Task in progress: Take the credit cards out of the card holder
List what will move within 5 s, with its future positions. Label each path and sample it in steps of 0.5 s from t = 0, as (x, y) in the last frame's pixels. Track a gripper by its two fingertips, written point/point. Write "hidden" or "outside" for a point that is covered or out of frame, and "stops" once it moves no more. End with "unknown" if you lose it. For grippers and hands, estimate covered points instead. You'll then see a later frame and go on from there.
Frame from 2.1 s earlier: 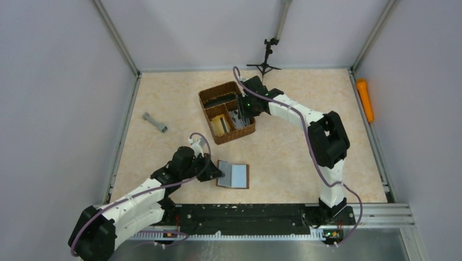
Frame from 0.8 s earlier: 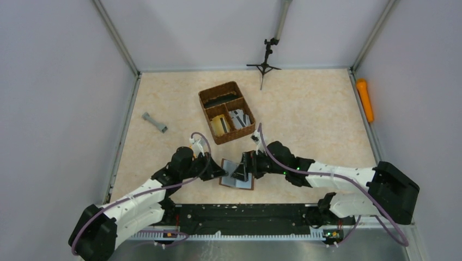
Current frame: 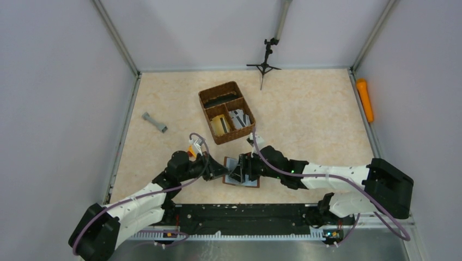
robot's right gripper: (229, 175)/(239, 171) (234, 175)/(239, 173) (239, 171)/(247, 168) (251, 164)/(261, 161) (241, 169)/(245, 168) (241, 171)/(243, 170) (244, 168)/(245, 168) (242, 169)/(243, 169) (243, 170)/(243, 170) (244, 171)/(244, 171) (248, 170)/(249, 170)

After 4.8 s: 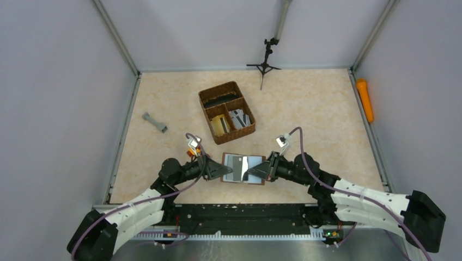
brown card holder: (243, 169) (242, 169) (239, 167) (236, 167) (232, 173) (230, 177) stops
first black credit card: (240, 169) (241, 169) (247, 165) (251, 157) (245, 124) (233, 100) (224, 94) (222, 94) (222, 98) stops
robot's left gripper: (232, 169)/(232, 169) (232, 168)/(232, 168) (232, 168)/(232, 168) (225, 171)/(225, 170) (223, 176)/(223, 176) stops
robot's right gripper: (248, 170)/(248, 170) (244, 170)/(248, 170) (246, 169)/(246, 169) (258, 160)/(258, 160) (248, 126)/(248, 126) (233, 101)/(233, 101) (221, 93)/(221, 93) (221, 97)/(221, 97) (220, 94)/(220, 97) (225, 98)/(228, 102) (237, 135)/(250, 139)

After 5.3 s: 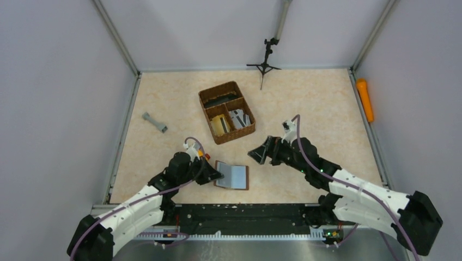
brown card holder: (232, 176) (236, 174) (240, 171) (242, 171) stops
robot's left gripper: (223, 176)/(223, 175) (226, 173)/(227, 172) (230, 170)/(230, 170) (232, 171)/(232, 171) stops
robot's right gripper: (249, 152)/(263, 151) (244, 178)/(255, 171) (235, 177)/(247, 170) (241, 167)/(255, 162) (232, 175)/(246, 167) (242, 169)/(256, 161) (230, 178)/(244, 170) (238, 172)/(241, 170) (244, 168)/(255, 164) (254, 162)/(263, 158) (241, 169)/(245, 167)

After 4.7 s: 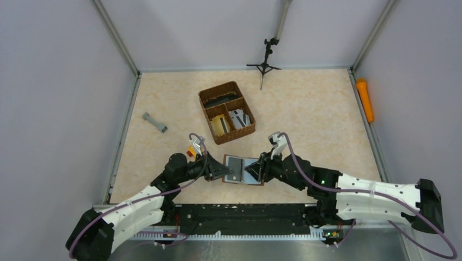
brown card holder: (243, 170) (245, 168) (245, 168) (245, 167) (245, 167) (245, 167) (248, 169) (249, 167) (248, 167) (248, 167) (241, 161)
second black credit card: (235, 169) (236, 167) (237, 166) (237, 166) (237, 166) (237, 166) (239, 168) (241, 166) (244, 167) (246, 167) (254, 162)
robot's right gripper: (246, 167)/(251, 164) (245, 168)/(247, 167) (243, 169)/(243, 168) (243, 168)/(244, 168) (245, 168)/(245, 168) (248, 168)/(249, 168) (245, 170)/(245, 170) (248, 168)/(248, 168) (250, 169)/(250, 169) (248, 169)/(250, 169) (255, 164)/(255, 164)

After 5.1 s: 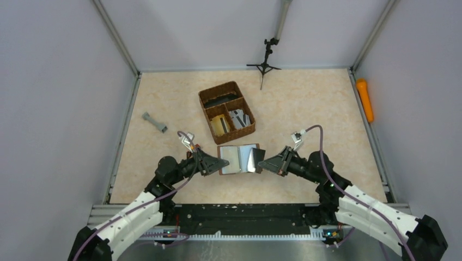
brown card holder: (239, 159) (230, 169) (229, 172) (227, 174) (226, 174) (227, 175) (229, 175) (233, 172) (236, 170) (240, 173) (240, 173)
second black credit card: (256, 161) (258, 135) (239, 102) (224, 95) stops
robot's left gripper: (228, 162)/(228, 162) (221, 171)/(221, 171) (221, 174)/(221, 174) (217, 175)/(217, 175) (217, 176)/(217, 176) (217, 177)/(217, 177) (219, 177)/(219, 177) (223, 174)/(223, 173) (227, 170)/(227, 170) (231, 174)/(231, 174) (231, 174)/(232, 173)
robot's right gripper: (258, 163)/(258, 163) (261, 137)/(261, 137) (236, 103)/(236, 103) (220, 98)/(220, 98) (220, 97)/(220, 98) (222, 94)/(225, 101) (222, 109)/(230, 113) (241, 160)/(254, 157) (233, 181)/(246, 172) (229, 179)/(239, 172) (235, 175)/(237, 173)

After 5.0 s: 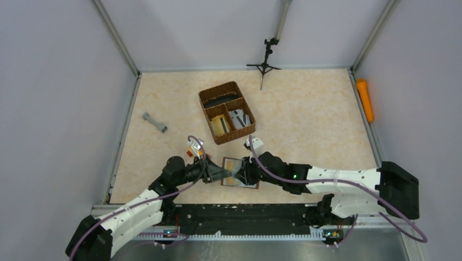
gold credit card: (233, 172) (232, 172) (233, 172) (234, 170) (233, 170) (234, 170) (236, 169) (238, 169) (242, 168) (248, 160) (240, 146)
robot's left gripper: (231, 174)/(232, 173) (230, 173)/(230, 173) (230, 174)/(230, 174) (232, 172)/(232, 172) (231, 171)/(231, 171) (231, 172)/(231, 172) (230, 171)/(230, 171) (230, 170)/(230, 170) (229, 169)/(229, 169) (224, 173)/(224, 173) (224, 180)/(224, 180)
robot's right gripper: (235, 175)/(237, 173) (245, 170)/(252, 167) (254, 166)/(262, 162) (243, 172)/(247, 170) (240, 173)/(242, 171) (241, 172)/(241, 172) (245, 170)/(245, 170) (241, 172)/(244, 170) (249, 167)/(249, 167) (255, 165)/(255, 165) (240, 141)/(240, 141)

